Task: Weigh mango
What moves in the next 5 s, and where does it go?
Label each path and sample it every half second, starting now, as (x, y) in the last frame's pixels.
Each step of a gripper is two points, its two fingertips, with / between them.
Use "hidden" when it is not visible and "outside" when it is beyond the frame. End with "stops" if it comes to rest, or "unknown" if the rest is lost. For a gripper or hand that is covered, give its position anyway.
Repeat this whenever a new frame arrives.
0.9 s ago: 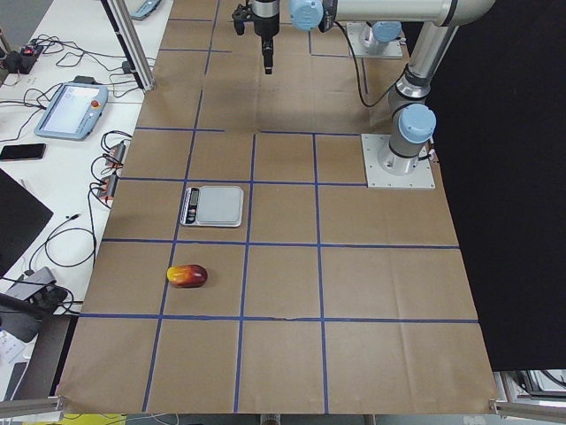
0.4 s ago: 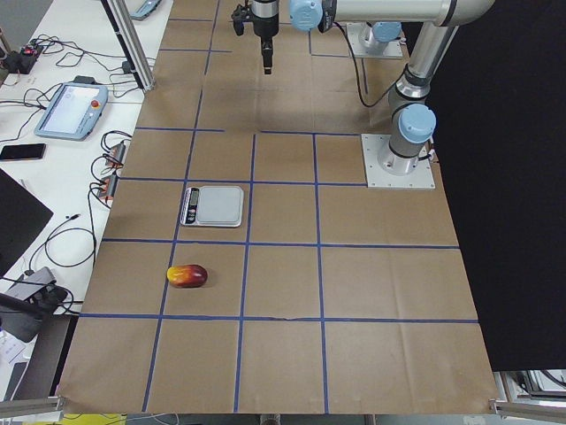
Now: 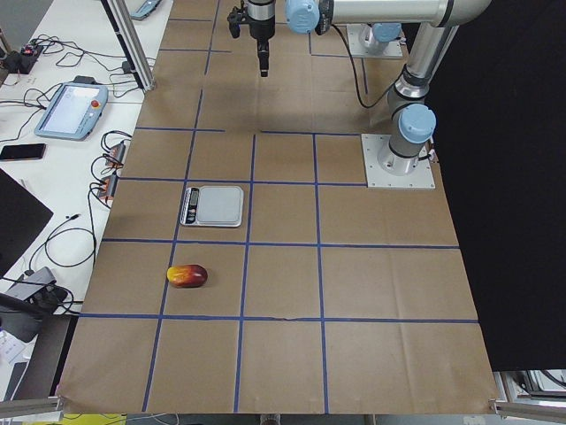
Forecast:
red and yellow mango: (187, 276) (187, 276) (187, 276) (187, 276) (187, 276) (187, 275) (187, 275) (195, 251) (203, 223) (212, 196) (213, 196)
black robot gripper: (264, 76)/(264, 64) (237, 137)/(238, 122) (209, 197)/(212, 180) (182, 255)/(186, 236) (169, 285)/(172, 264) (172, 287)/(176, 267) (176, 290)/(179, 270) (185, 265)/(188, 246) (196, 237)/(198, 219) (206, 208)/(208, 192) (215, 175)/(217, 160)

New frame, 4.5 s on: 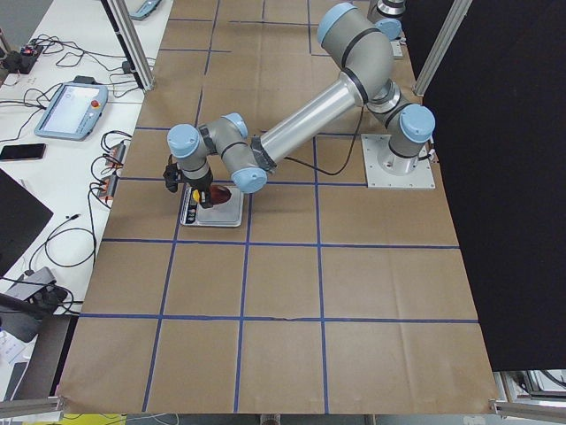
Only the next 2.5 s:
black robot gripper: (207, 207)/(209, 191) (216, 174)/(218, 158) (225, 140)/(226, 126) (234, 108)/(235, 94) (246, 93)/(247, 79) (259, 77)/(259, 64)

